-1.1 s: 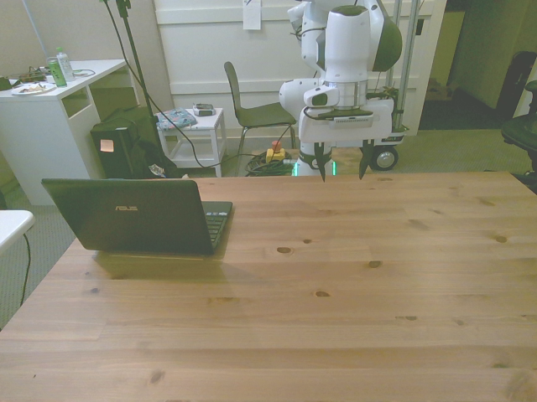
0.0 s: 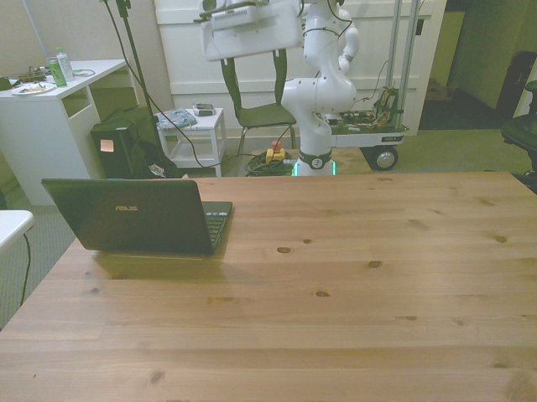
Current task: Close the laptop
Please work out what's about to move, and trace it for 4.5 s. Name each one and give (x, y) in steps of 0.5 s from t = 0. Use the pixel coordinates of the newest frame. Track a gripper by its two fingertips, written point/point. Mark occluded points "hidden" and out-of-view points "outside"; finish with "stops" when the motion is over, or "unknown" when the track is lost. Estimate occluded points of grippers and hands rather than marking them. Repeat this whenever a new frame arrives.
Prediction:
black ASUS laptop: (138, 216) (138, 216) (138, 216) (138, 216) (138, 216) (138, 216) (138, 216) (139, 214) (146, 205) (157, 214)
gripper: (241, 109)/(276, 105) (194, 98)/(233, 94) (150, 129)/(191, 132) (95, 166)/(129, 174) (106, 177)/(149, 183) (112, 193)/(139, 198) (116, 198)/(128, 200) (135, 193)/(135, 193) (159, 177)/(159, 177) (193, 190)/(193, 190)

